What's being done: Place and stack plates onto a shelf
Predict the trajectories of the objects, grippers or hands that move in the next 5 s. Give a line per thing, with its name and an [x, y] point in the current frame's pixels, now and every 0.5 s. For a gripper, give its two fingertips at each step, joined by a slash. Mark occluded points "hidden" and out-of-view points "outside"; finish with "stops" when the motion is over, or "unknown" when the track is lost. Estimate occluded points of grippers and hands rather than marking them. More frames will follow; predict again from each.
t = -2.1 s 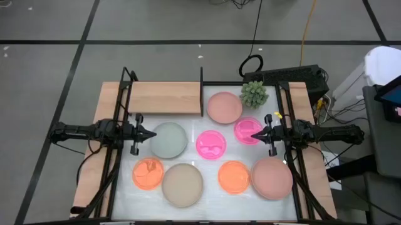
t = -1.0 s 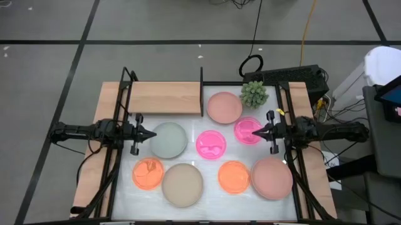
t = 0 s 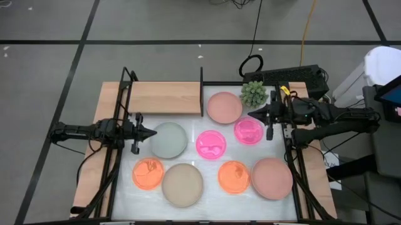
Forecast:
robot's left gripper: [157, 133]/[157, 133] [153, 129]/[153, 129] [152, 122]/[152, 122] [162, 126]/[162, 126] [166, 131]/[166, 131] [166, 131]/[166, 131] [166, 131]/[166, 131] [166, 131]/[166, 131] [166, 131]/[166, 131] [166, 131]/[166, 131] [172, 131]/[171, 135]
robot's right gripper: [247, 114]/[247, 114] [244, 116]/[244, 116] [242, 118]/[242, 118] [232, 128]/[232, 128] [229, 141]/[229, 140] [227, 151]/[227, 149] [225, 154]/[224, 152] [225, 153]/[222, 150] stops

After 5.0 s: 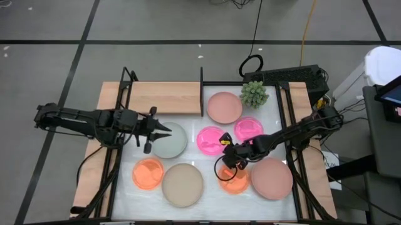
bright pink plastic plate: [212, 141] [212, 141] [212, 141] [213, 140] [210, 137] [204, 135] [202, 136] stops
robot's left gripper: [172, 131]/[171, 135] [173, 128]/[173, 134] [173, 129]/[173, 134] [173, 128]/[173, 134] [173, 128]/[173, 134] [181, 141]/[179, 149] [190, 144]/[186, 155] [191, 143]/[189, 148] [191, 145]/[190, 147] [191, 150]/[191, 150] [190, 150]/[190, 150]
robot's right gripper: [222, 152]/[222, 152] [224, 152]/[222, 148] [223, 151]/[222, 150] [222, 150]/[222, 150] [220, 147]/[220, 147] [215, 146]/[215, 146] [211, 148]/[211, 148] [213, 151]/[213, 151] [213, 151]/[213, 151] [213, 151]/[213, 151] [206, 154]/[204, 147]

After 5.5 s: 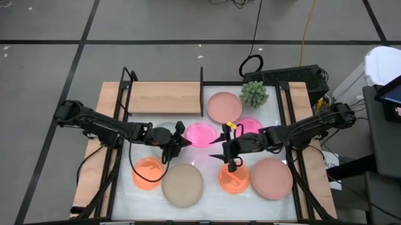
bright pink plastic plate: [200, 135] [193, 119] [185, 104] [180, 97] [176, 99] [157, 97] [153, 96] [149, 94] [146, 93] stops
robot's left gripper: [191, 143]/[191, 144] [185, 135]/[185, 136] [179, 115]/[179, 115] [177, 108]/[177, 109] [173, 110]/[173, 110] [159, 104]/[159, 105] [152, 102]/[152, 104] [152, 102]/[153, 104] [161, 111]/[163, 114] [171, 125]/[172, 128] [175, 131]/[176, 134]
robot's right gripper: [209, 154]/[208, 144] [214, 154]/[213, 144] [214, 154]/[213, 144] [214, 154]/[213, 144] [214, 154]/[213, 144] [214, 154]/[213, 144] [214, 154]/[213, 144] [214, 154]/[213, 144] [216, 150]/[217, 140] [223, 136]/[224, 128] [225, 128]/[226, 121]

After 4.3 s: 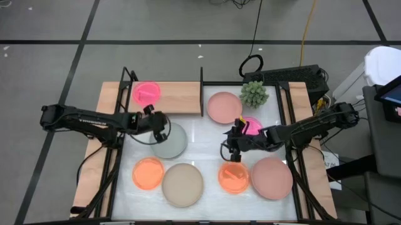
dusty pink plate: [224, 108] [224, 108] [224, 108] [224, 108] [224, 109] [225, 99] [218, 92] [208, 86] [194, 83] [180, 89] [176, 94]
robot's left gripper: [166, 120]/[168, 123] [174, 130]/[174, 133] [175, 131]/[176, 134] [175, 131]/[176, 134] [175, 131]/[176, 134] [175, 132]/[176, 135] [175, 132]/[176, 135] [175, 133]/[176, 136] [175, 138]/[176, 141] stops
robot's right gripper: [221, 143]/[222, 134] [226, 128]/[227, 122] [224, 127]/[225, 121] [225, 125]/[226, 124] [222, 124]/[222, 124] [220, 117]/[220, 117] [220, 104]/[220, 104] [213, 99]/[213, 99] [193, 105]/[193, 105] [183, 110]/[183, 110] [180, 112]/[180, 112]

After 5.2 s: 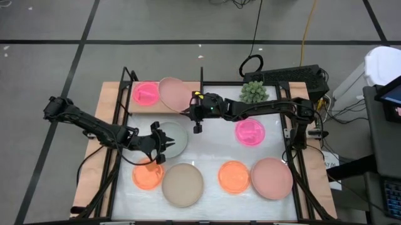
dusty pink plate: [176, 95] [179, 98] [182, 101] [184, 101] [187, 100] stops
robot's left gripper: [174, 141]/[175, 144] [174, 141]/[175, 144] [174, 141]/[174, 144] [174, 141]/[174, 144] [174, 141]/[174, 144] [173, 143]/[174, 146] [173, 136]/[174, 139] [175, 123]/[176, 126] [182, 122]/[183, 124] [183, 116]/[184, 119] [183, 115]/[184, 117]
robot's right gripper: [180, 113]/[180, 113] [182, 115]/[182, 115] [184, 114]/[184, 114] [184, 114]/[184, 113] [184, 116]/[183, 114] [189, 120]/[189, 118] [186, 120]/[186, 119] [200, 133]/[200, 132] [213, 138]/[213, 137] stops

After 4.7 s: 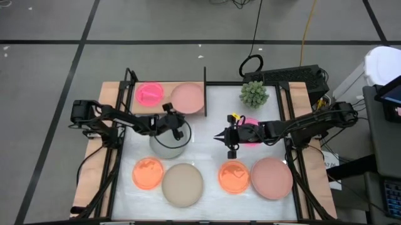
robot's left gripper: [183, 115]/[184, 117] [184, 117]/[185, 120] [175, 144]/[175, 147] [156, 165]/[156, 168] [143, 157]/[144, 161] [142, 152]/[144, 162] [143, 155]/[146, 163] [143, 157]/[145, 161] [144, 159]/[145, 162] [145, 160]/[145, 160] [144, 156]/[144, 156]

